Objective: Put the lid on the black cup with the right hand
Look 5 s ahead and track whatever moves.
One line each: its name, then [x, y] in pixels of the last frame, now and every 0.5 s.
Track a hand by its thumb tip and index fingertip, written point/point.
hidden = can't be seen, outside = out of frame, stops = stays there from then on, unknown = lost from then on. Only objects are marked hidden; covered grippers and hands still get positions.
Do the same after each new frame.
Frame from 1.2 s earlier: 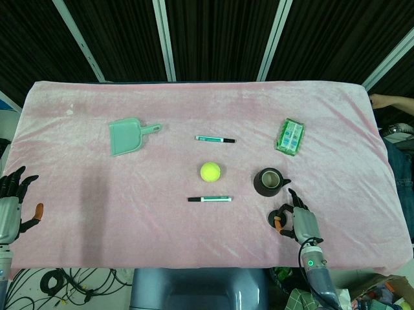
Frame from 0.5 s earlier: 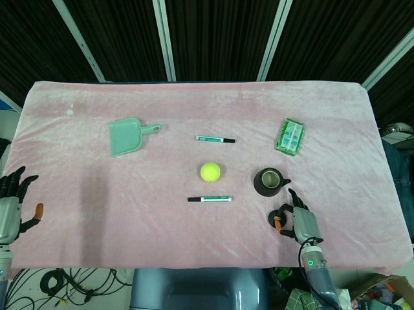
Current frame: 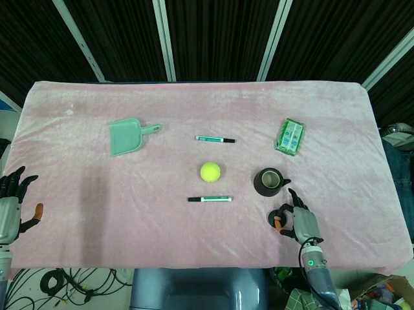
black lid with brown knob: [277, 219] [280, 211] [285, 192] [279, 177] [275, 176] [273, 177] stops
right robot hand: [277, 220]/[278, 215] [280, 213]/[282, 207] [285, 194]/[286, 188] [279, 178]/[280, 172] [275, 178]/[276, 172] [273, 179]/[275, 173] [272, 180]/[274, 174] [270, 180]/[272, 174] [269, 180]/[271, 174] [271, 181]/[275, 169] [276, 180]/[288, 139]

